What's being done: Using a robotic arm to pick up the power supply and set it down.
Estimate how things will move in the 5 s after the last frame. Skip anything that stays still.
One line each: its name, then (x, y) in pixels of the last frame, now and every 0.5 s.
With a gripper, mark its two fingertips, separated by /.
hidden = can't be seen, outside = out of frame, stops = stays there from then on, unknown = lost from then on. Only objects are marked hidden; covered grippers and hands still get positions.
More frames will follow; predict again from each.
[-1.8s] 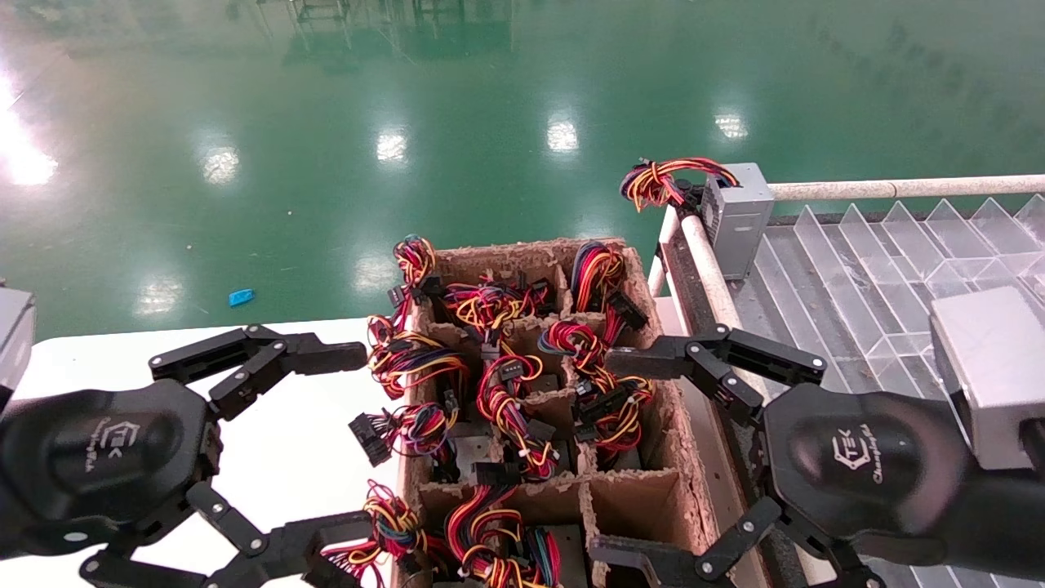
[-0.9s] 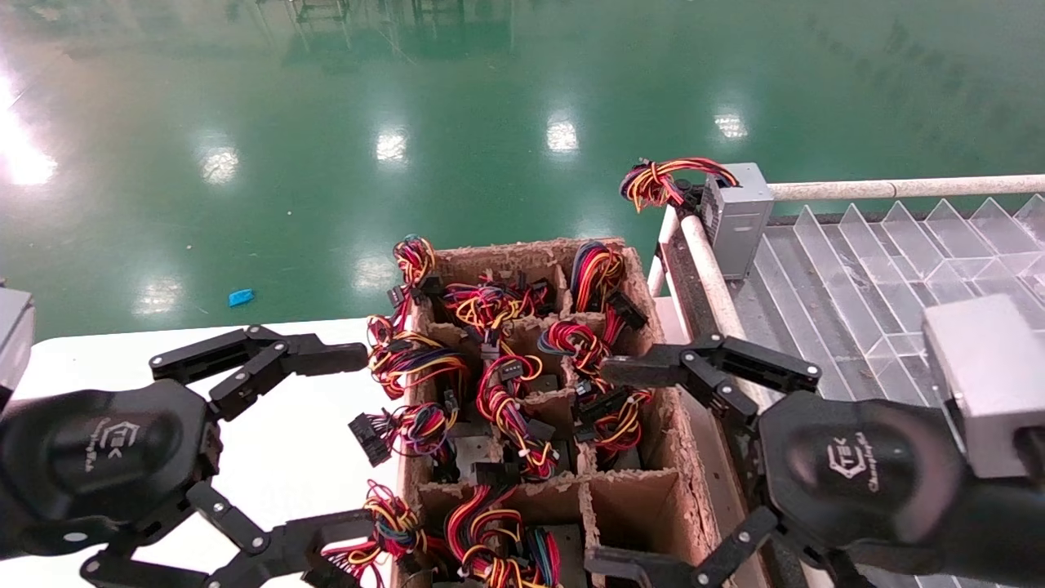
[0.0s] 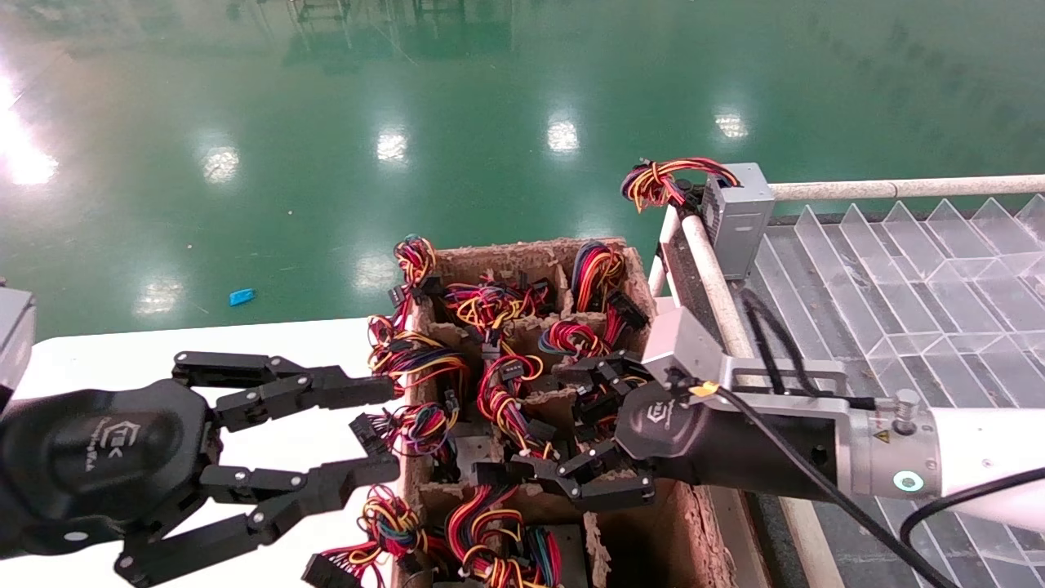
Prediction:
gray power supply with colored cables: (529, 428) (529, 428) (529, 428) (530, 431) (533, 429) (550, 397) (587, 301) (660, 208) (718, 189) (750, 199) (790, 219)
robot's left gripper: (391, 480)/(387, 389) (398, 445)/(397, 417) (398, 435)/(398, 427) stops
robot's right gripper: (536, 463)/(565, 388) (526, 478)/(549, 417) (528, 471)/(541, 437) (535, 462)/(538, 452) (544, 446)/(546, 442) (551, 342)/(552, 337) (603, 132)/(604, 126) (696, 27)/(697, 21) (761, 19)/(762, 14) (801, 51)/(803, 46) (843, 86)/(845, 82)

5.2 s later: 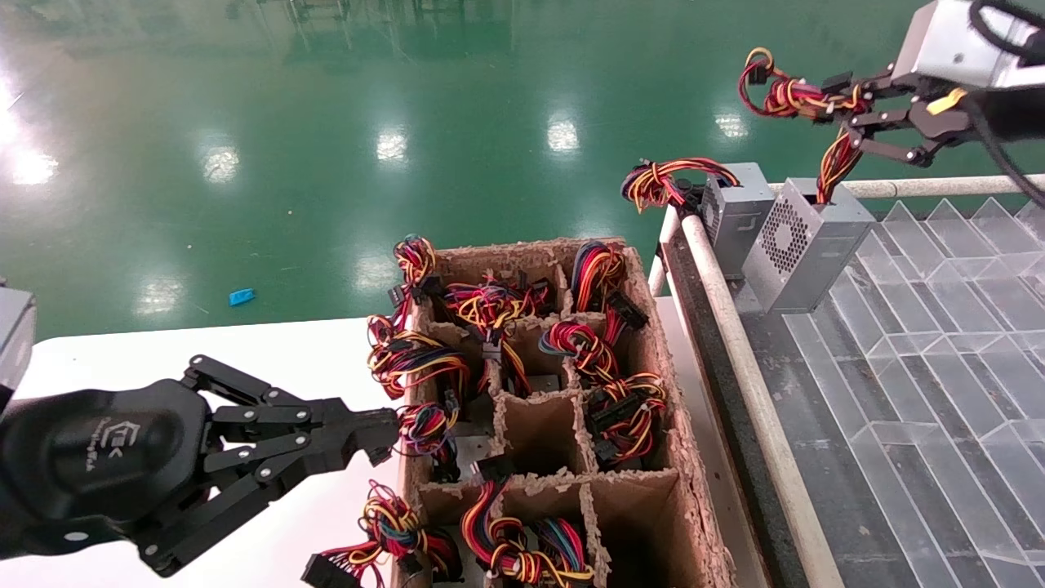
gray power supply with colored cables: (807, 230) (776, 234) (748, 247) (746, 252) (745, 254) stops
robot's left gripper: (398, 435)/(398, 427) (398, 435)/(398, 427) (398, 435)/(398, 427) (398, 435)/(398, 427) (398, 435)/(398, 427) (398, 435)/(398, 427) (398, 435)/(398, 427) (398, 435)/(398, 427) (398, 439)/(398, 423) (395, 465)/(392, 400) (381, 503)/(378, 373)
robot's right gripper: (839, 101)/(840, 96) (795, 114)/(796, 110) (743, 136)/(744, 132) (721, 153)/(722, 149) (726, 146)/(730, 136) (737, 177)/(748, 141) (725, 169)/(749, 103) (697, 197)/(729, 119) (664, 261)/(694, 179) (639, 350)/(662, 255) (624, 487)/(636, 356)

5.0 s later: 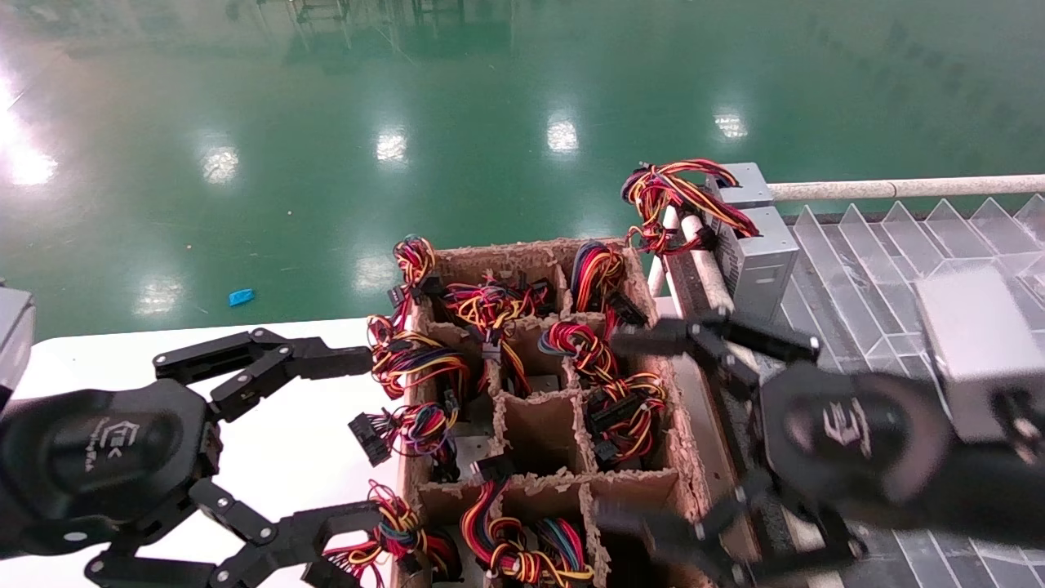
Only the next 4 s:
robot's left gripper: (381, 503)/(378, 373) (369, 522)/(367, 361) stops
robot's right gripper: (624, 487)/(636, 356) (625, 557)/(629, 402) (624, 542)/(630, 393) stops

